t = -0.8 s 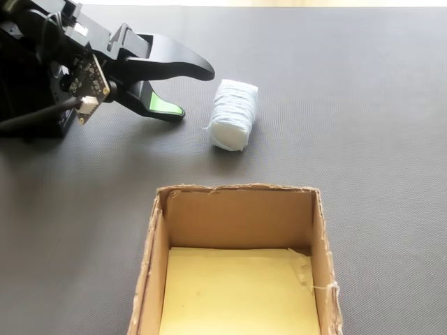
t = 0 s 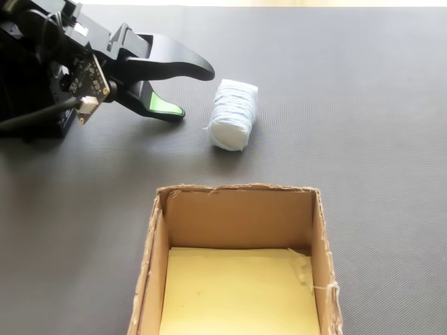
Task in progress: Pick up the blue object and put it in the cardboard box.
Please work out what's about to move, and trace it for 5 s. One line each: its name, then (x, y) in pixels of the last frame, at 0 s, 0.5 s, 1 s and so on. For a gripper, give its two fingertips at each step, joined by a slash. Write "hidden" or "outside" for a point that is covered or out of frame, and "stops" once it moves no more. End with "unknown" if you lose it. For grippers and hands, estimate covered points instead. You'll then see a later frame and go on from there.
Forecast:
black gripper with green pad: (212, 75)/(183, 115) (212, 75)/(183, 115) (212, 75)/(183, 115) (212, 75)/(183, 115) (212, 75)/(183, 115) (213, 77)/(183, 115) (215, 79)/(182, 115) (220, 82)/(184, 115) (234, 93)/(194, 118) (249, 103)/(203, 120) (258, 109)/(214, 120)

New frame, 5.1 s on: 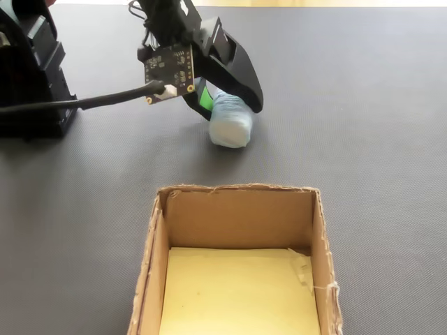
light blue yarn spool: (231, 113) (233, 112) (222, 84) (223, 131) (224, 177) (232, 234) (265, 312) stops
black gripper with green pad: (258, 110)/(217, 119) (258, 105)/(224, 121) (244, 73)/(212, 97) (246, 123)/(219, 141) (247, 172)/(226, 185) (250, 209)/(232, 220) (261, 173)/(241, 200) (282, 67)/(258, 114) (269, 29)/(243, 78) (243, 54)/(216, 96) (218, 78)/(189, 114)

